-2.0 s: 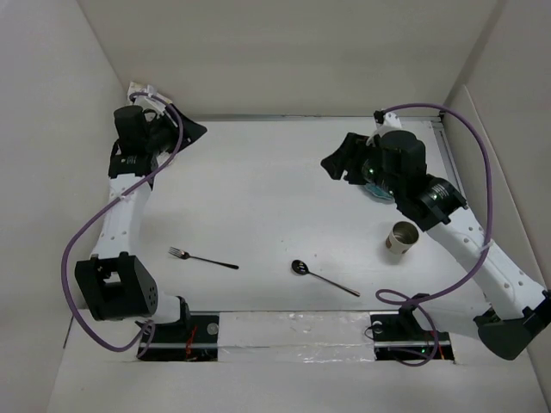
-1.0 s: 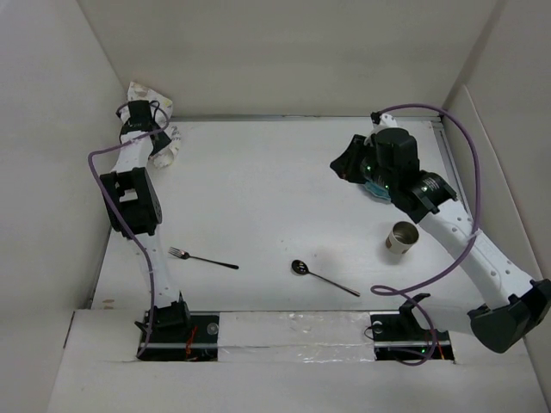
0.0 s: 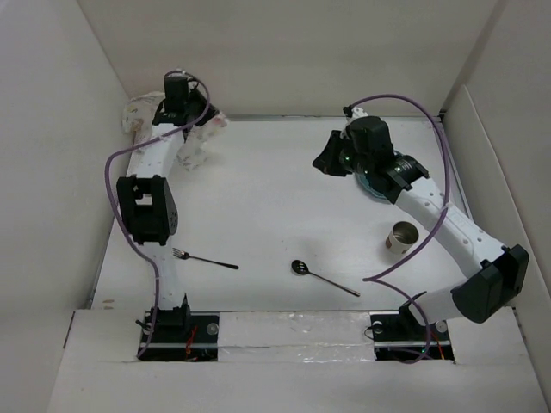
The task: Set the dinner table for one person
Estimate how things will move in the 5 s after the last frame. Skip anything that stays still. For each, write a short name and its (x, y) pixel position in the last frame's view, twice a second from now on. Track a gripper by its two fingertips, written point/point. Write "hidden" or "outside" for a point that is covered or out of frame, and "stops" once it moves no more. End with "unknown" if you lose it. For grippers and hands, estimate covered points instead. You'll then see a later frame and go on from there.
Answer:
animal print cloth placemat: (174, 129) (269, 125) (262, 133) (260, 121) (259, 151) (258, 182) (258, 185) (258, 185) (260, 185) (264, 179) (274, 163)
robot's left gripper: (216, 112)/(217, 110) (251, 68)/(253, 67) (269, 63)/(270, 62) (266, 53)/(267, 53) (236, 26)/(238, 26) (269, 136)/(280, 125) (225, 133)/(230, 131) (223, 220)/(238, 218) (233, 224)/(248, 222) (241, 205)/(243, 205) (202, 133)/(210, 129)
robot's right gripper: (313, 162)/(313, 162) (304, 150)/(323, 152) (290, 157)/(312, 159) (276, 145)/(298, 145) (262, 124)/(286, 122) (271, 156)/(281, 157) (299, 176)/(309, 179) (312, 197)/(323, 201) (313, 199)/(316, 200) (319, 203)/(319, 203) (342, 192)/(342, 192)

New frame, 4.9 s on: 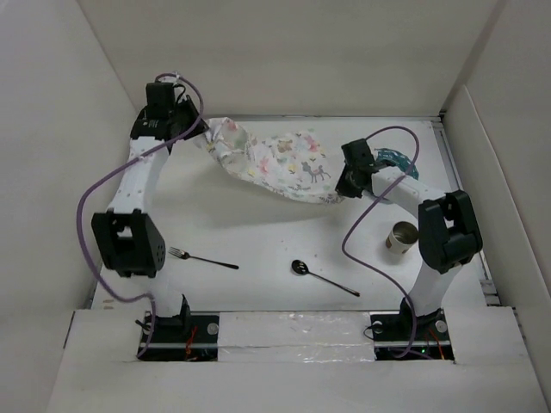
animal print cloth placemat: (274, 162) (275, 167) (277, 169) (278, 169) (278, 169) (272, 159) (258, 133) (263, 118) (270, 140) (276, 177) (281, 185)
robot's left gripper: (204, 129)/(208, 127) (178, 174)/(192, 165) (209, 190)/(215, 188) (213, 189)/(223, 188) (217, 189)/(219, 189) (198, 149)/(200, 149) (163, 77)/(165, 76) (166, 64)/(167, 63) (188, 152)/(190, 151) (209, 209)/(210, 208) (211, 218)/(213, 217)
robot's right gripper: (341, 193)/(341, 193) (344, 190)/(344, 190) (343, 191)/(343, 191) (341, 192)/(341, 192) (341, 192)/(341, 192) (335, 157)/(335, 157) (357, 81)/(357, 81) (359, 59)/(359, 59) (355, 147)/(355, 147) (356, 196)/(356, 196) (366, 213)/(366, 213)

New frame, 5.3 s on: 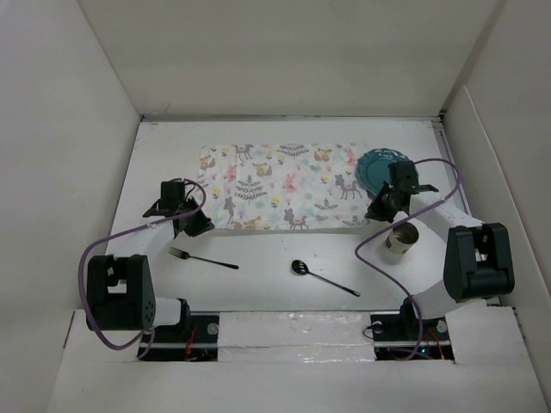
teal plate: (387, 175) (387, 175) (387, 175) (387, 175) (387, 175) (387, 175) (387, 175) (389, 168) (406, 159) (346, 148) (301, 160)
robot's left gripper: (211, 226)/(213, 225) (212, 228)/(213, 227) (212, 233)/(215, 231) (208, 201)/(210, 200) (251, 153)/(255, 152) (264, 178)/(275, 178) (262, 174)/(271, 174) (260, 168)/(268, 168) (258, 169)/(265, 169) (253, 141)/(263, 141) (249, 148)/(259, 148)
robot's right gripper: (367, 215)/(367, 215) (369, 222)/(369, 222) (369, 227)/(370, 228) (368, 196)/(369, 197) (413, 163)/(420, 176) (413, 181)/(418, 195) (410, 177)/(413, 189) (410, 179)/(410, 179) (431, 170)/(431, 170) (386, 146)/(386, 146) (302, 164)/(302, 164)

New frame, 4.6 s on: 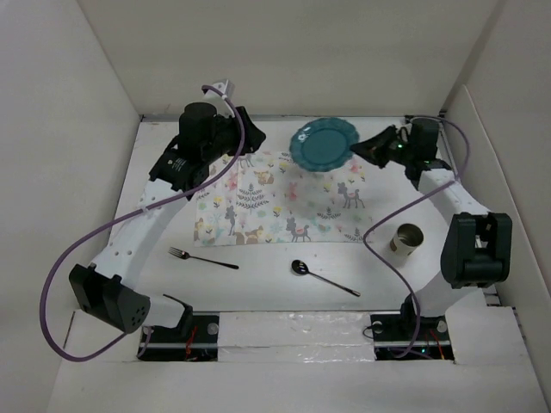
teal plate: (325, 145) (293, 165) (273, 186) (277, 197) stops
metal cup: (406, 239) (406, 239) (406, 239) (406, 239) (406, 239) (406, 239) (407, 239) (406, 228) (371, 169) (356, 155) (350, 158)
robot's left gripper: (254, 135)/(264, 135) (246, 154)/(256, 153) (244, 160)/(255, 160) (244, 163)/(255, 163) (244, 166)/(254, 166) (248, 174)/(255, 175) (251, 180)/(261, 182) (250, 181)/(260, 183) (249, 179)/(259, 180) stops
robot's right gripper: (351, 147)/(351, 147) (300, 168)/(300, 168) (298, 182)/(298, 182) (301, 193)/(304, 196) (310, 195)/(318, 201) (405, 184)/(412, 189) (398, 220)/(405, 226) (401, 216)/(401, 216) (360, 142)/(360, 142) (352, 148)/(352, 148) (342, 153)/(342, 153)

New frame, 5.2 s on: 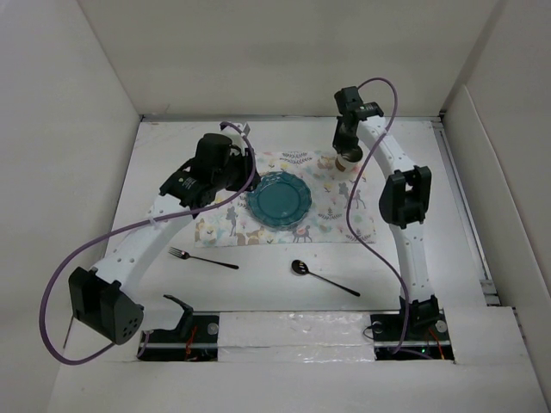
black spoon: (325, 278) (325, 278) (325, 278) (325, 278) (323, 280) (321, 268) (325, 218) (328, 190) stops
robot's left gripper: (250, 177)/(260, 178) (251, 172)/(261, 173) (257, 145)/(260, 145) (254, 141)/(258, 141) (249, 138)/(252, 138) (248, 140)/(252, 140) (242, 150)/(247, 149) (240, 176)/(242, 175) (227, 212)/(235, 206) (212, 254)/(221, 240) (208, 264)/(214, 253)
robot's right gripper: (342, 152)/(342, 153) (337, 146)/(348, 149) (328, 250)/(339, 250) (321, 279)/(338, 275) (321, 278)/(327, 277) (318, 276)/(318, 276) (321, 190)/(321, 190) (331, 185)/(331, 185) (326, 189)/(331, 189) (326, 174)/(326, 174) (319, 199)/(319, 199)

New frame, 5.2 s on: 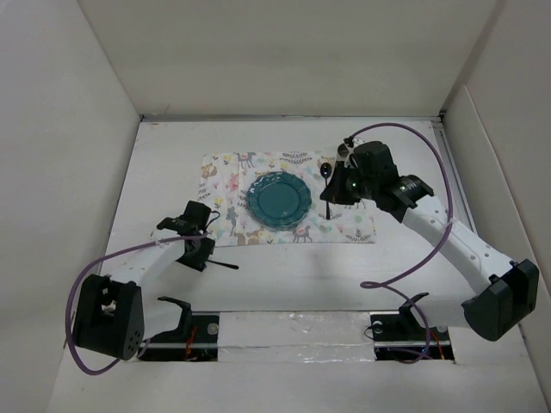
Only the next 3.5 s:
black fork: (203, 259) (203, 259) (201, 250) (212, 223) (224, 204) (231, 193) stops
robot's left gripper: (204, 265)/(209, 254) (204, 261)/(205, 258) (201, 250)/(203, 248) (218, 183)/(221, 182) (228, 183)/(230, 183) (231, 188)/(233, 188) (230, 194)/(233, 194) (218, 158)/(233, 157)
robot's right gripper: (320, 196)/(320, 196) (331, 188)/(331, 188) (341, 172)/(342, 172) (341, 173)/(341, 173) (344, 182)/(353, 185) (346, 186)/(355, 189) (348, 186)/(357, 189) (351, 170)/(351, 170)

